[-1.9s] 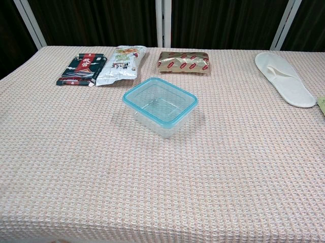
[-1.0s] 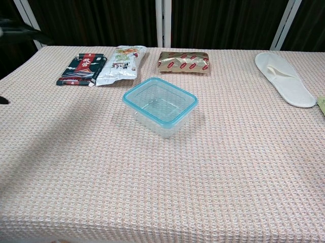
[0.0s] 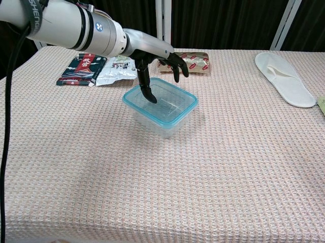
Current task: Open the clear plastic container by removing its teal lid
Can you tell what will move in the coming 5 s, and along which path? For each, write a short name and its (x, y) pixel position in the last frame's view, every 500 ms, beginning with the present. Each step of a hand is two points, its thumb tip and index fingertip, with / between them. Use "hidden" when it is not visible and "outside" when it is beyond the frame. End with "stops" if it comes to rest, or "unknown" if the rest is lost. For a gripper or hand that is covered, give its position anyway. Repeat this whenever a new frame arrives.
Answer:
teal plastic lid: (160, 101) (157, 103) (150, 106) (150, 107) (150, 108) (151, 107) (151, 107) (151, 107) (153, 105) (155, 106) (164, 109)
clear plastic container: (160, 109) (158, 111) (151, 113) (151, 114) (150, 115) (151, 115) (151, 115) (152, 113) (153, 113) (156, 113) (164, 116)
left robot hand: (156, 102)/(177, 82) (153, 108)/(173, 83) (138, 109)/(160, 84) (128, 114)/(162, 79) (121, 119)/(161, 80) (118, 119)/(157, 79) (125, 126)/(161, 85) (128, 128)/(161, 88) (129, 129)/(162, 88) (136, 129)/(166, 90) (146, 132)/(175, 93)

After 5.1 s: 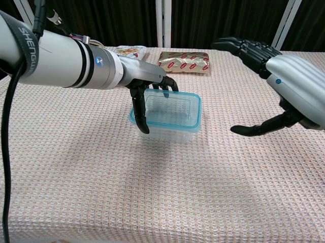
teal plastic lid: (166, 109) (167, 111) (167, 112) (166, 112) (165, 109) (165, 107) (166, 105) (166, 103) (166, 101) (170, 96) (168, 80)
clear plastic container: (166, 117) (167, 118) (167, 119) (166, 120) (165, 119) (165, 118) (166, 117) (166, 117) (168, 115) (171, 113) (172, 107)
left robot hand: (148, 133)/(177, 94) (152, 136)/(178, 95) (152, 137)/(179, 96) (151, 137)/(179, 96) (151, 137)/(178, 96) (151, 137)/(178, 95) (152, 137)/(179, 95) (152, 135)/(179, 93) (151, 133)/(179, 89) (140, 125)/(169, 81) (119, 112)/(147, 67)
right robot hand: (231, 129)/(212, 46) (208, 136)/(183, 61) (196, 137)/(170, 64) (190, 137)/(164, 62) (189, 131)/(164, 57) (189, 126)/(165, 50) (190, 120)/(167, 50) (191, 113)/(172, 65) (191, 107)/(182, 90) (192, 97)/(188, 92) (193, 75)/(189, 70)

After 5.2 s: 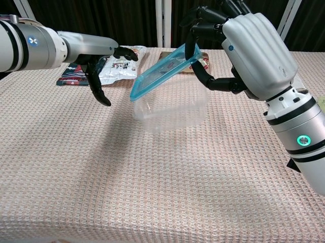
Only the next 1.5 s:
teal plastic lid: (166, 71) (184, 54) (234, 77) (245, 101)
clear plastic container: (170, 104) (180, 119) stops
left robot hand: (110, 105)/(137, 60) (94, 90)/(120, 45) (50, 74)/(70, 21) outside
right robot hand: (193, 63)/(188, 59) (212, 47)/(207, 43) (259, 56)/(253, 12) outside

